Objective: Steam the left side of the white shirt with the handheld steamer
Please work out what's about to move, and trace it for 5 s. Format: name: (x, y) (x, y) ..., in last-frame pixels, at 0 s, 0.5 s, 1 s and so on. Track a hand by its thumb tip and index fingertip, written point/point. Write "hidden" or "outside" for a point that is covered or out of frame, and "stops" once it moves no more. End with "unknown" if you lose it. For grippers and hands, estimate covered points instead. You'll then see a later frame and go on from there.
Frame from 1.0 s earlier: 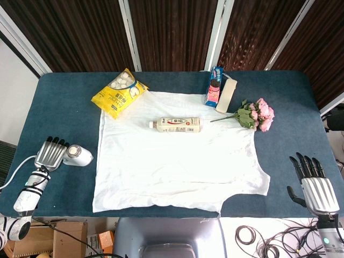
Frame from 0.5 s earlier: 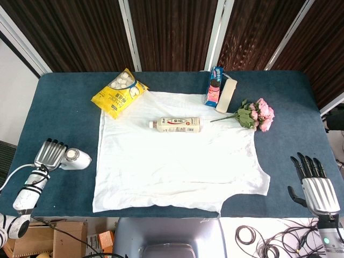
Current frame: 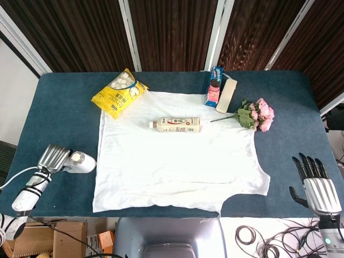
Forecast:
white handheld steamer: (71, 163) (75, 161) (76, 144) (110, 143) (137, 156) (136, 159) (120, 146) (124, 150) (139, 174) (141, 174) (130, 153)
left robot hand: (64, 167)/(71, 152) (70, 166)/(75, 149) (71, 149)/(74, 131) (106, 148)/(110, 130) (133, 160)/(139, 143) (133, 162)/(140, 147) (120, 151)/(124, 137) (123, 155)/(127, 140) (137, 178)/(144, 163) (139, 178)/(146, 163) (130, 158)/(133, 144)
right robot hand: (291, 187)/(292, 157) (291, 187)/(292, 157) (290, 187)/(291, 157) (287, 188)/(287, 158) (289, 189)/(289, 159) (290, 189)/(291, 159) (291, 189)/(292, 159) (290, 189)/(291, 159) (290, 190)/(291, 159) (299, 185)/(303, 155) (300, 186)/(305, 155)

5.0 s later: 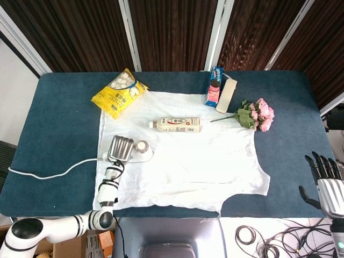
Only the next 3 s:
white handheld steamer: (130, 153) (120, 146) (122, 156) (116, 162) (86, 141) (91, 148) (93, 149)
left robot hand: (130, 158)/(133, 144) (120, 150)/(123, 136) (122, 160)/(125, 146) (114, 167)/(118, 150) (85, 147)/(87, 131) (91, 153)/(94, 138) (91, 158)/(97, 130)
right robot hand: (300, 186)/(305, 155) (299, 186)/(303, 156) (299, 187)/(303, 156) (298, 187)/(301, 156) (295, 188)/(298, 157) stops

